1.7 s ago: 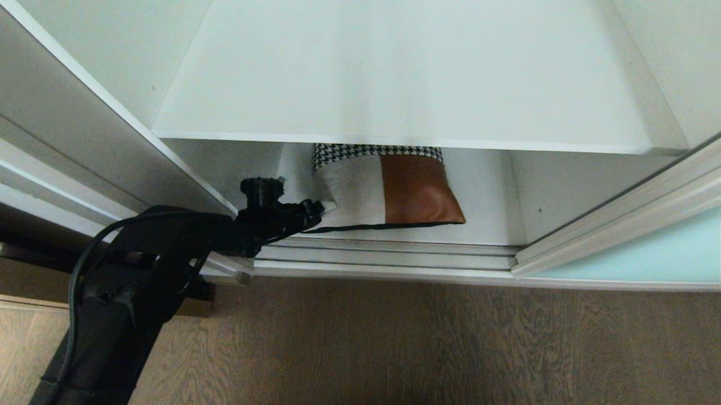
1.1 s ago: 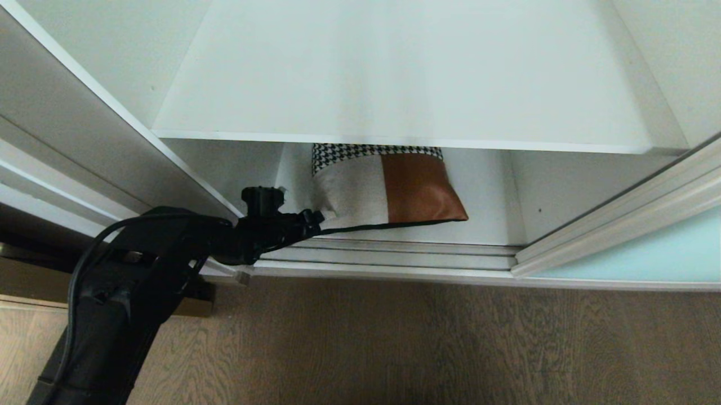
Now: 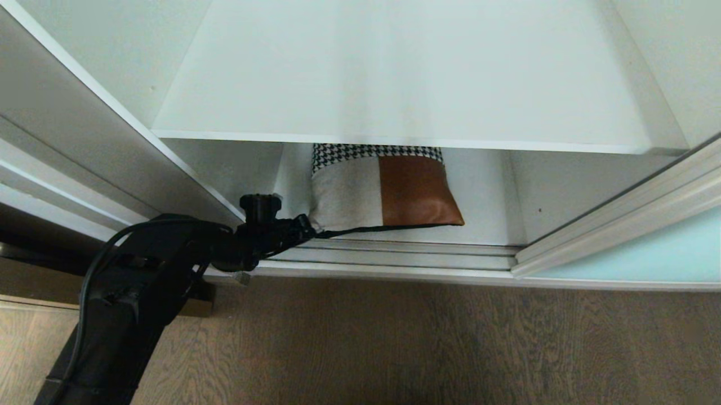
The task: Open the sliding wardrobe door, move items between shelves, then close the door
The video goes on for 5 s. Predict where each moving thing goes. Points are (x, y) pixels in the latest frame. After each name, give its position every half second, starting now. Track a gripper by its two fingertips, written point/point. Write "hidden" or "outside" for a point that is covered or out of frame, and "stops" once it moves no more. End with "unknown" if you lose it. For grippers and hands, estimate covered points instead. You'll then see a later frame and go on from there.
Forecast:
patchwork cushion: (379, 179) (375, 181) (375, 181) (372, 186) (370, 190) (367, 193) stops
robot's left gripper: (314, 226)/(315, 226) (312, 234)/(313, 233) (312, 229)/(312, 228) (312, 241)/(312, 240) (316, 258)/(317, 257) stops
robot's right gripper: outside outside (684, 346)/(684, 346) (576, 340)/(577, 339) (527, 340)/(528, 340) (466, 330)/(486, 329) (430, 298)/(458, 299) (424, 264)/(451, 268) (433, 232)/(459, 237) (445, 227)/(471, 233) (449, 228)/(474, 235)

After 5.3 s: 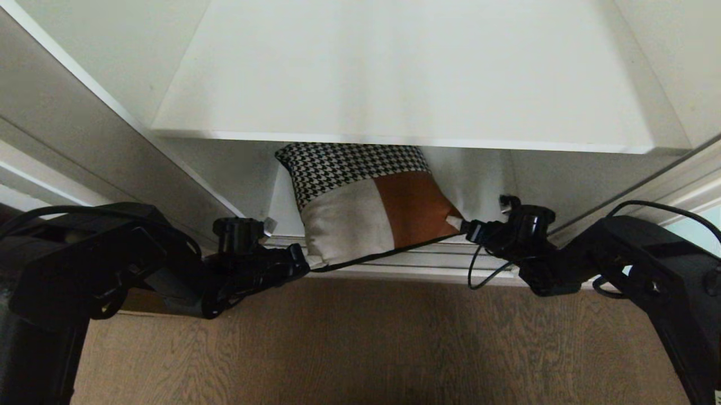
patchwork cushion: (367, 196) (367, 197) (367, 198) (373, 209) (391, 224) (403, 256) (425, 297) (447, 313) (459, 330) (463, 339) (464, 345)
robot's left gripper: (318, 259)/(319, 258) (318, 259)/(319, 258) (318, 257)/(319, 257) (314, 267)/(315, 267) (321, 277)/(322, 276) (305, 262)/(307, 262) (279, 268)/(281, 267) (253, 271)/(255, 271) (256, 273)/(258, 272) (274, 267)/(275, 267) (274, 278)/(275, 279)
robot's right gripper: (448, 215)/(471, 224) (448, 221)/(461, 226) (451, 225)/(452, 225) (453, 238)/(455, 239) (462, 251)/(464, 252) (492, 264)/(493, 265) (561, 293)/(562, 293) (657, 299)/(656, 299) (667, 315)/(666, 315) (663, 333)/(660, 331) (661, 345)/(659, 343)

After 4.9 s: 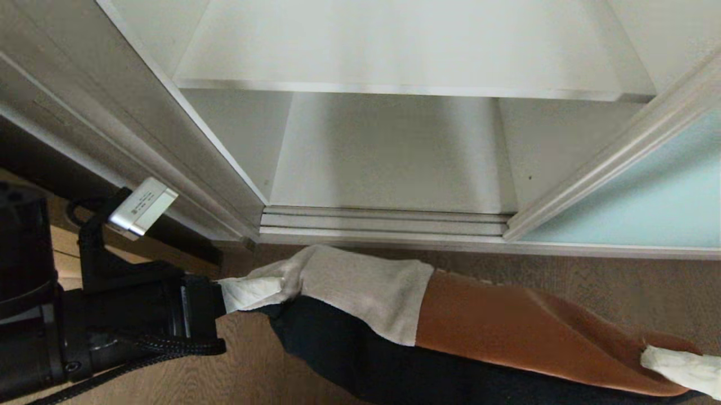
patchwork cushion: (464, 344) (465, 346) (465, 345) (465, 346) (465, 352) (465, 362) (464, 373) (463, 382) (461, 390) (461, 395) (460, 401)
robot's left gripper: (274, 278)/(275, 278) (271, 280)/(273, 280) (273, 279)/(274, 279) (273, 276)/(274, 276) (270, 274)/(271, 274) (267, 274)/(268, 274) (264, 272)/(265, 272) (260, 273)/(261, 273) (258, 273)/(260, 274) (259, 273)/(260, 273) (258, 283)/(260, 283)
robot's right gripper: (661, 345)/(658, 343) (664, 345)/(661, 344) (664, 345)/(661, 344) (662, 349)/(660, 348) (663, 351)/(661, 349) (668, 353)/(665, 352) (672, 356)/(669, 354) stops

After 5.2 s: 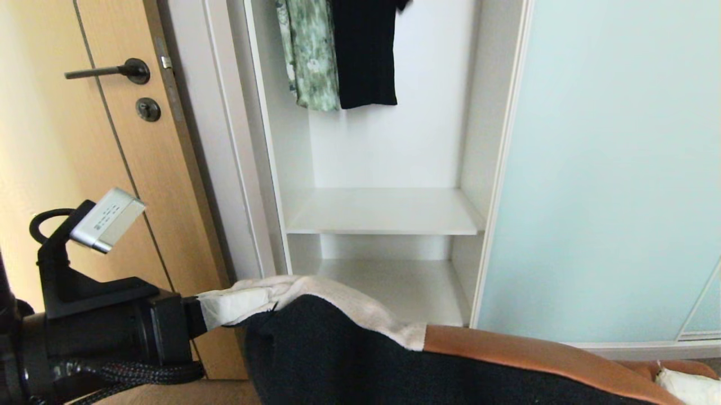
patchwork cushion: (460, 403) (460, 403) (459, 403) (458, 404) (458, 404) (456, 402) (442, 388) (421, 282) (400, 175) (380, 189) (378, 216)
robot's left gripper: (259, 284)/(261, 284) (258, 282)/(260, 282) (257, 283)/(258, 283) (257, 283)/(258, 284) (257, 284)/(258, 284) (257, 286)/(259, 286) (228, 223)/(229, 223) (235, 134)/(237, 134) (258, 68)/(259, 68) (280, 119)/(281, 118) (294, 179)/(294, 178)
robot's right gripper: (669, 360)/(667, 358) (667, 358)/(665, 356) (665, 357)/(662, 355) (664, 357)/(662, 355) (664, 356)/(661, 354) (661, 356)/(658, 355) (671, 279)/(668, 279) (616, 102)/(615, 106) (545, 41)/(546, 45) (473, 112)/(474, 114) (457, 161)/(458, 163)

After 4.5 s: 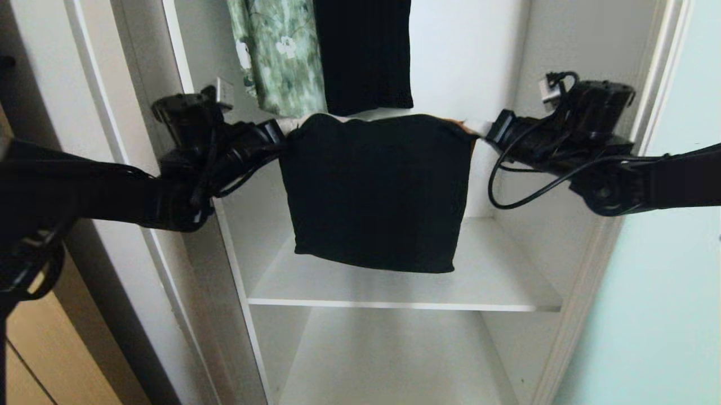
patchwork cushion: (379, 191) (377, 218) (385, 235) (382, 230) (378, 234) stops
robot's left gripper: (281, 123)/(282, 122) (294, 183)/(295, 183) (295, 237)/(296, 236) (296, 226)/(297, 226) (295, 250)/(296, 250) (296, 260)/(297, 259) (289, 254)/(303, 250) (282, 254)/(308, 246) (283, 245)/(305, 237) (279, 228)/(280, 228) (250, 237)/(251, 236)
robot's right gripper: (470, 116)/(471, 118) (457, 165)/(459, 167) (474, 205)/(475, 206) (462, 217)/(464, 218) (455, 236)/(456, 237) (454, 245)/(456, 246) (447, 242)/(458, 250) (445, 240)/(463, 252) (456, 248)/(470, 258) (475, 252)/(475, 253) (497, 271)/(498, 271)

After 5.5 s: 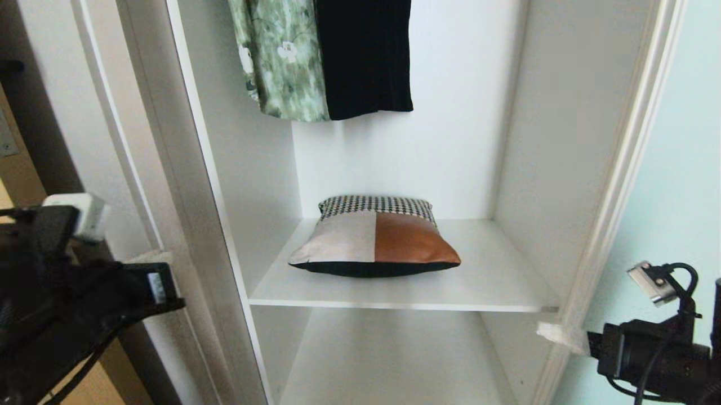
robot's left gripper: (162, 250)/(163, 250) (14, 331)/(15, 331) outside outside outside stops
robot's right gripper: (542, 317)/(543, 317) (594, 353)/(594, 353) (647, 397)/(647, 396) outside outside outside outside outside outside (700, 192)/(700, 193) (658, 186)/(658, 187)

